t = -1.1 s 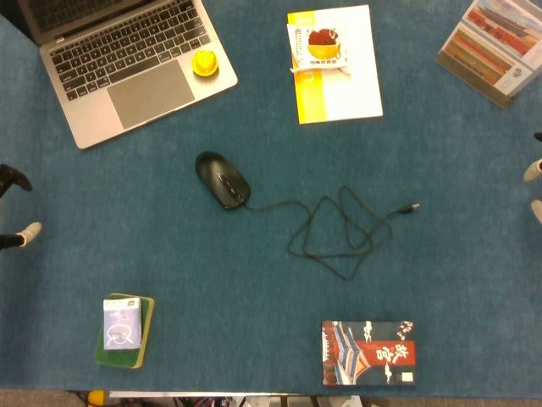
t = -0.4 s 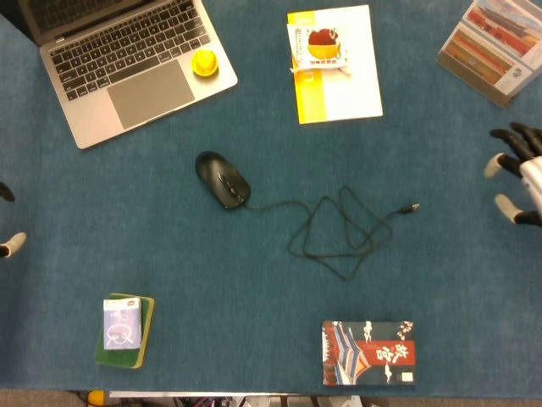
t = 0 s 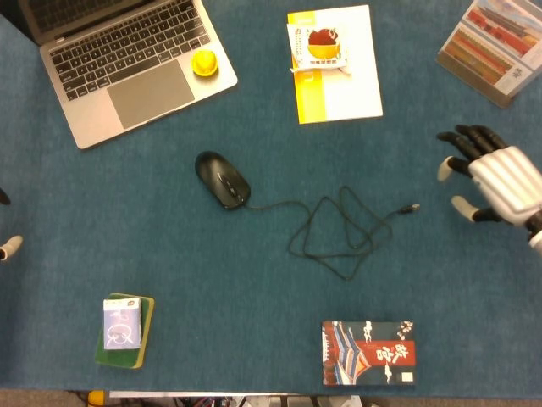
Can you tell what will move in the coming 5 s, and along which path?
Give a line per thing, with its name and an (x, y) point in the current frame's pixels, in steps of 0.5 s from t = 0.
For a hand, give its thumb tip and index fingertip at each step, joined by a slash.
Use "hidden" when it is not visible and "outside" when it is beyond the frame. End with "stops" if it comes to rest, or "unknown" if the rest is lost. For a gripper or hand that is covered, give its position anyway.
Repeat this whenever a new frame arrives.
black mouse cable with USB plug: (340, 229) (340, 229) (340, 229) (340, 229) (340, 229) (340, 229) (341, 232) (343, 231) (349, 215) (350, 202) (344, 206)
left robot hand: (20, 238)/(8, 203) (19, 240)/(7, 205) (18, 244)/(5, 209) (14, 245)/(2, 211) (12, 246)/(0, 212) (9, 247)/(0, 213) (7, 248)/(0, 214) (7, 247)/(0, 213) (10, 243)/(0, 207) (20, 233)/(7, 197) (30, 226)/(18, 191)
right robot hand: (455, 199)/(441, 178) (428, 215)/(412, 198) (422, 214)/(407, 197) (417, 216)/(402, 200) (414, 218)/(400, 202) (413, 218)/(401, 206) (416, 219)/(407, 210) (418, 210)/(413, 204) (429, 178)/(426, 171) (426, 154)/(424, 146) (403, 159)/(400, 152)

